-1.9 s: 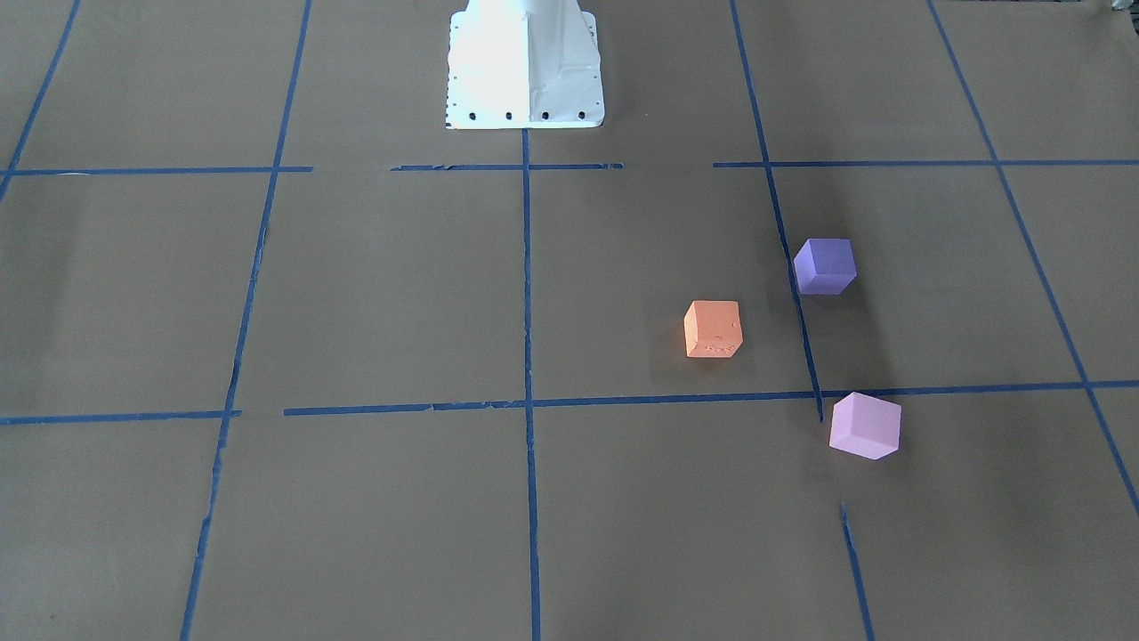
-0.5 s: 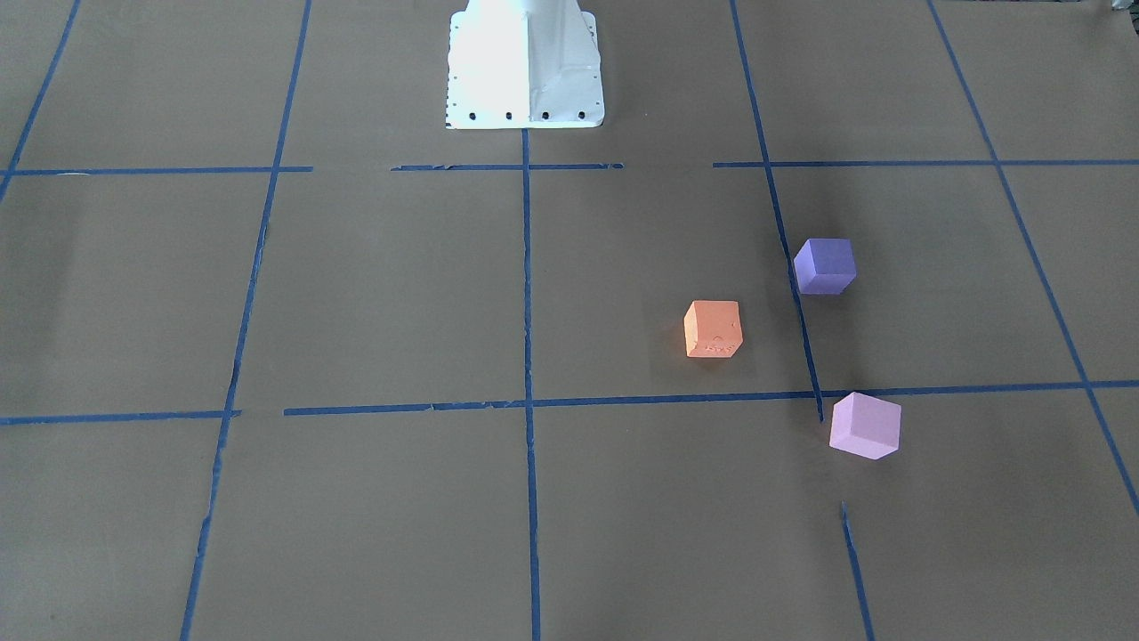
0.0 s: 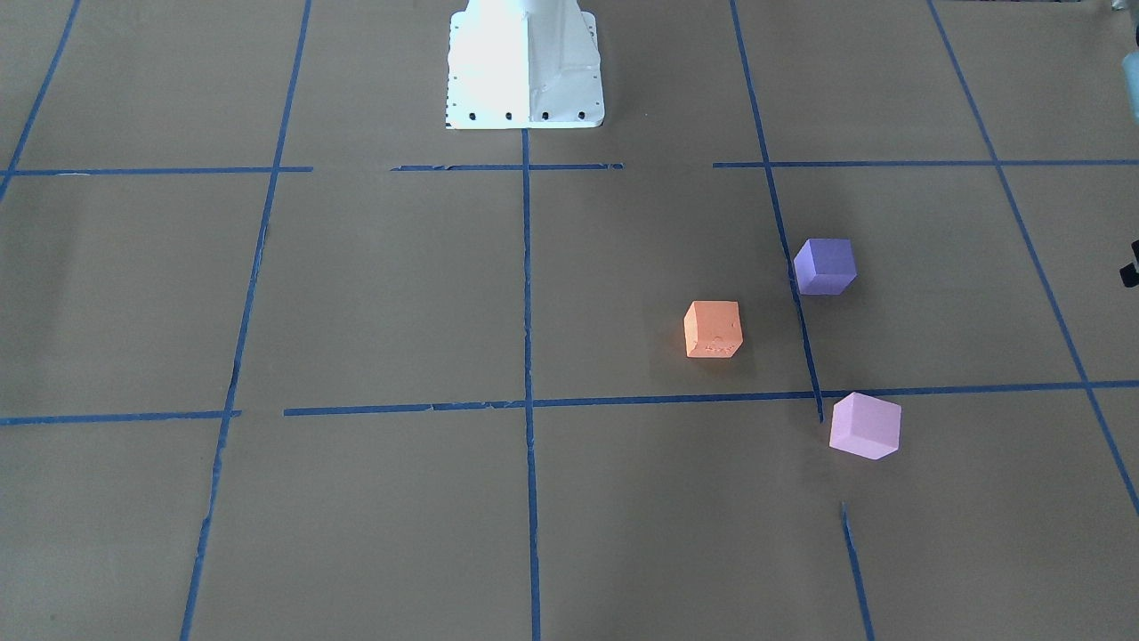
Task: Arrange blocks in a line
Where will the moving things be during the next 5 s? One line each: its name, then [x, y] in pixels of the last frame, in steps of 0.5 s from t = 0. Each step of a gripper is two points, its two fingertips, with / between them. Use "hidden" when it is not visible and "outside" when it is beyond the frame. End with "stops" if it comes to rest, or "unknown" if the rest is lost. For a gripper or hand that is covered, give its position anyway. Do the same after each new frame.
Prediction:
orange cube: [712, 329] [712, 329] [712, 329] [712, 329] [712, 329] [712, 329] [713, 330] [714, 331] [716, 331] [720, 331] [777, 335]
robot's left gripper: outside/[1134, 278] [1081, 316]/[1003, 302] [931, 318]/[860, 309] [825, 314]/[761, 314] [771, 321]/[710, 326] [745, 319]/[686, 325] [750, 325]/[691, 331] [752, 336]/[694, 342] [753, 341]/[697, 347] [743, 343]/[706, 347] [799, 347]/[764, 351]

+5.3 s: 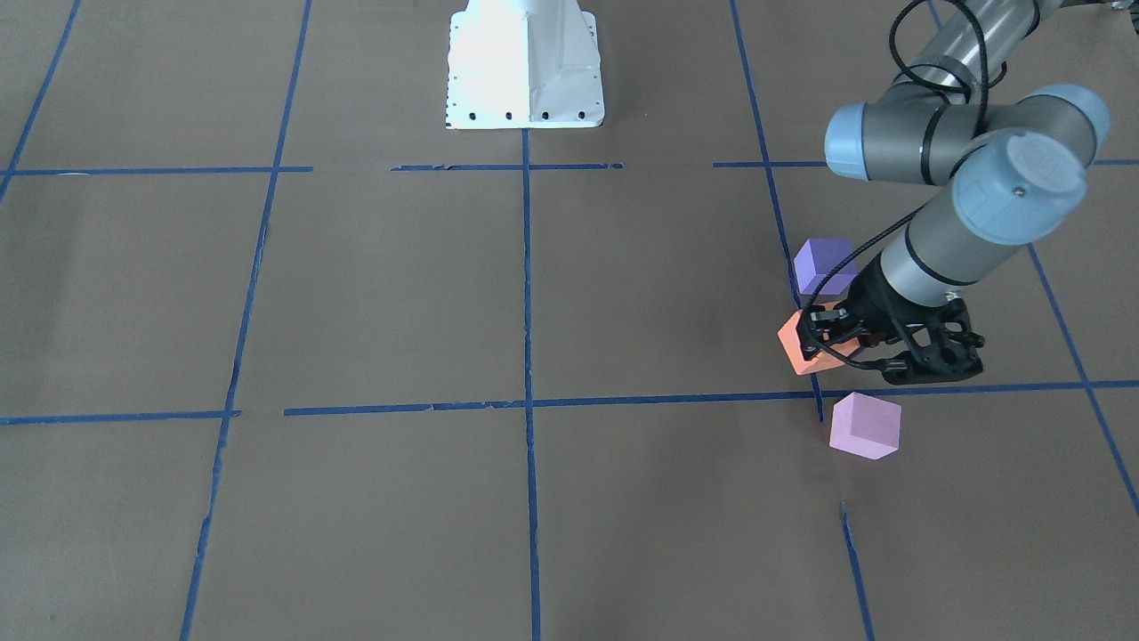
orange cube: [817, 338] [887, 330] [879, 334] [866, 340] [856, 344] stops
robot's left gripper: [877, 357]/[837, 357] [921, 346]/[881, 344] [908, 362]/[871, 362] [882, 362]/[846, 360] [879, 360]/[844, 358] [894, 359]/[835, 355] [926, 362]/[862, 356] [1080, 325]/[1003, 320] outside outside outside

